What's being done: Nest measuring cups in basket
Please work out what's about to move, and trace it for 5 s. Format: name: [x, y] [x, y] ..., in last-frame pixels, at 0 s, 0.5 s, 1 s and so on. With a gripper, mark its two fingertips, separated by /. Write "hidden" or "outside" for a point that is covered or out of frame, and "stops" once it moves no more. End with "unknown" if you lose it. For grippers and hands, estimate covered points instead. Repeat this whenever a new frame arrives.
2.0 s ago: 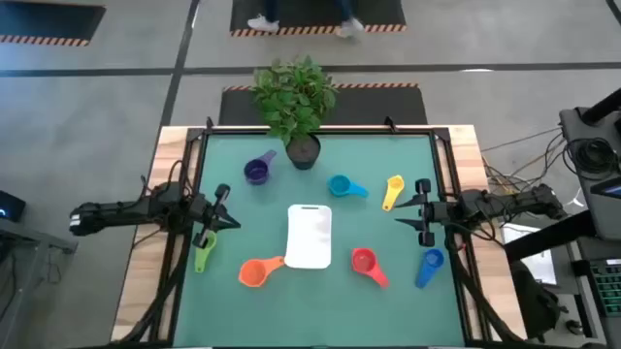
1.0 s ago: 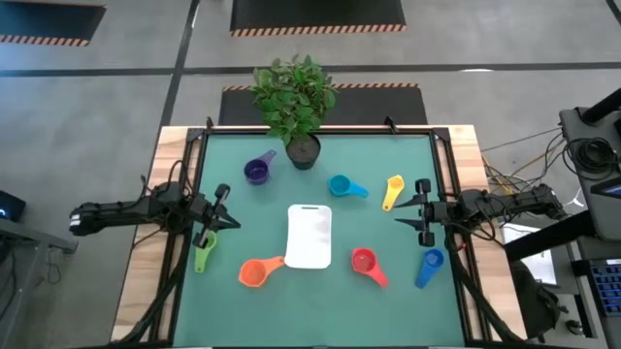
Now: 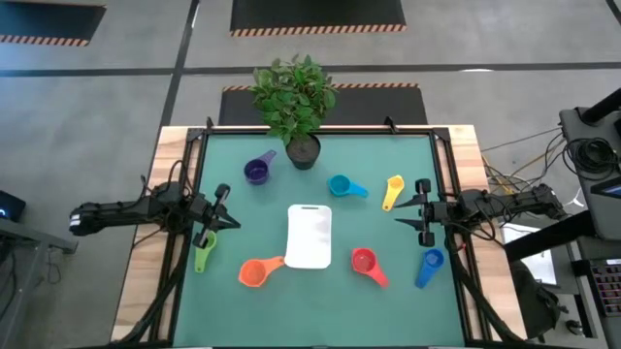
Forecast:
robot's left gripper: [240, 226]/[240, 226] [240, 226]/[240, 226] [232, 219]/[232, 219] [220, 209]/[220, 209] [216, 194]/[216, 194] [209, 179]/[209, 179] stops
robot's right gripper: [390, 222]/[389, 212] [390, 221]/[389, 211] [399, 208]/[397, 199] [398, 193]/[399, 184] [394, 189]/[395, 185] [362, 195]/[362, 194] [320, 209]/[320, 209] [285, 228]/[285, 228] [264, 240]/[264, 240] [254, 249]/[254, 249] [252, 261]/[251, 253]

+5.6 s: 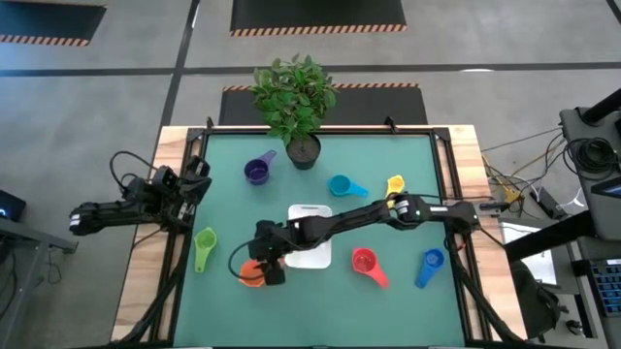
orange measuring cup: [258, 271] [259, 272] [257, 270] [255, 243] [258, 182] [260, 171] stops
robot's left gripper: [211, 180]/[211, 180] [211, 180]/[211, 180] [211, 180]/[211, 180] [208, 180]/[208, 180] [204, 181]/[204, 181] [203, 181]/[203, 181] [203, 181]/[203, 181] [203, 181]/[203, 181] [206, 182]/[206, 182] [245, 179]/[245, 179] [276, 191]/[276, 191]
robot's right gripper: [255, 267]/[253, 254] [255, 267]/[254, 258] [251, 262]/[251, 262] [247, 243]/[247, 243] [255, 174]/[255, 174] [256, 162]/[256, 162] [259, 159]/[259, 159] [258, 162]/[258, 158] [258, 177]/[257, 172] [294, 216]/[294, 216] [324, 219]/[324, 219]

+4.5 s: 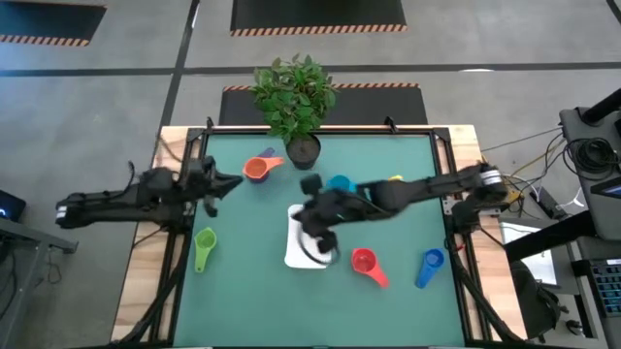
robot's left gripper: [245, 179]/[245, 179] [276, 191]/[276, 191] [283, 184]/[283, 184] [280, 169]/[280, 169] [275, 161]/[275, 161] [270, 155]/[270, 155] [272, 157]/[272, 157] [269, 159]/[269, 159] [272, 155]/[272, 155] [261, 155]/[261, 155] [262, 156]/[262, 156]
robot's right gripper: [294, 216]/[294, 216] [324, 219]/[324, 219] [344, 212]/[344, 212] stops

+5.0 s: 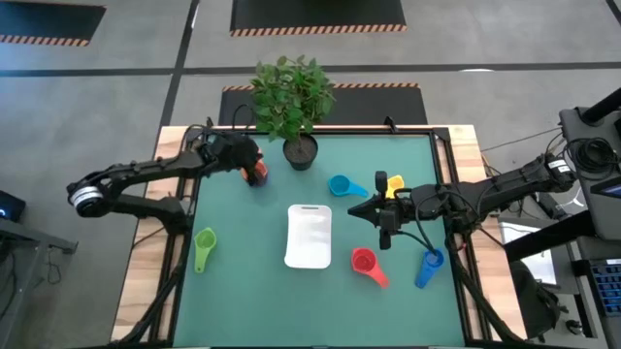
robot's left gripper: [262, 156]/[262, 156] [262, 155]/[262, 155] [254, 157]/[254, 157] [254, 147]/[254, 147] [260, 146]/[260, 146] [256, 149]/[256, 149] [260, 164]/[260, 164] [260, 187]/[260, 187] [259, 183]/[259, 183] stops
robot's right gripper: [347, 212]/[347, 212] [347, 212]/[347, 212] [347, 212]/[347, 212] [347, 212]/[347, 212] [349, 211]/[349, 211] [345, 199]/[345, 199] [362, 197]/[362, 197] [364, 233]/[364, 233] [368, 274]/[370, 263] [362, 275]/[362, 265] [362, 271]/[362, 270]

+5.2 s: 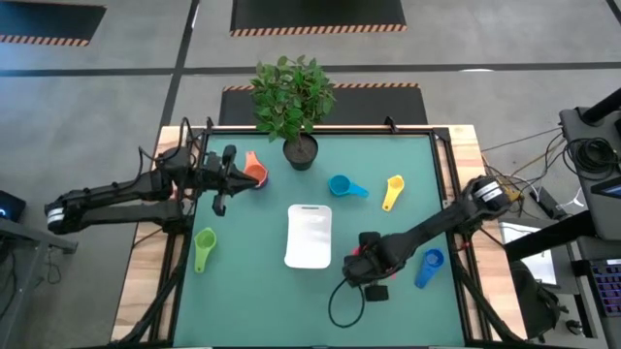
red measuring cup: [371, 263] [363, 256] [341, 261] [323, 262] [321, 263] [322, 265] [323, 265] [324, 267] [327, 267] [333, 265] [328, 262]
robot's left gripper: [258, 182]/[258, 182] [261, 206]/[261, 206] [279, 225]/[277, 228] [301, 238]/[292, 252] [308, 237]/[299, 251] [313, 250]/[304, 259] [311, 254]/[307, 258] [309, 256]/[309, 256] [309, 248]/[303, 255] [304, 236]/[295, 246] [313, 237]/[302, 252]
robot's right gripper: [366, 270]/[366, 270] [353, 259]/[353, 259] [353, 266]/[353, 266] [333, 266]/[333, 266] [335, 265]/[335, 265] [335, 264]/[335, 264] [335, 264]/[335, 264] [334, 264]/[334, 264] [337, 265]/[337, 265] [347, 265]/[347, 265] [336, 263]/[336, 263]

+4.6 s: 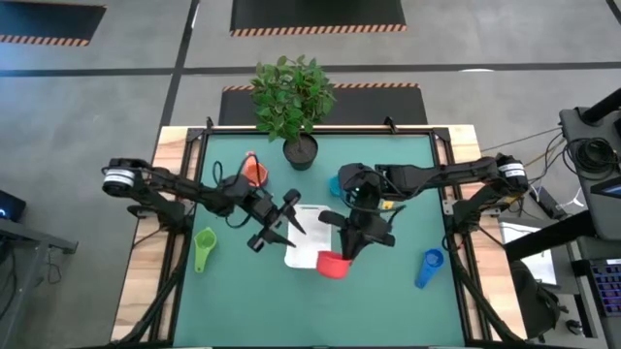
red measuring cup: [334, 265] [327, 262] [322, 259] [320, 258] [316, 258] [311, 255] [295, 222] [266, 182] [252, 168] stops
robot's left gripper: [304, 236]/[295, 247] [316, 235]/[306, 250] [329, 237]/[322, 249] [326, 244]/[325, 245] [323, 250]/[323, 250] [317, 249]/[317, 249] [288, 203]/[288, 203] [243, 165]/[243, 165] [234, 163]/[234, 163] stops
robot's right gripper: [346, 265]/[346, 265] [335, 263]/[335, 263] [334, 262]/[334, 262] [332, 261]/[332, 261] [333, 262]/[328, 259] [333, 253]/[326, 248] [351, 242]/[344, 237] stops

